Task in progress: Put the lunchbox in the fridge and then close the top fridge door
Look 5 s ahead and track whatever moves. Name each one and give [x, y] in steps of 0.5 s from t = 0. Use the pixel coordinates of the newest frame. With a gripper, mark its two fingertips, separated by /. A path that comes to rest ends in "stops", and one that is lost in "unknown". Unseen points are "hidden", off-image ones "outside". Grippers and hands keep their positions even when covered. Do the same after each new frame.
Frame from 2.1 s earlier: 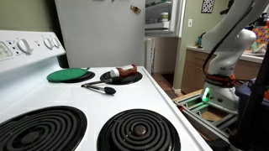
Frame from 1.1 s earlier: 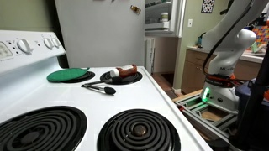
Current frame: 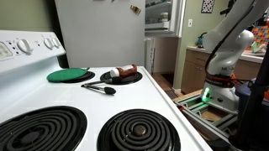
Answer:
white top fridge door: [164, 17] [164, 17] [164, 17] [164, 17] [164, 17] [164, 17] [164, 17] [164, 17] [164, 17] [161, 17] [158, 17]
gripper: outside outside outside outside outside outside outside [187, 1]/outside [184, 2]/[178, 1] [181, 1]/outside outside

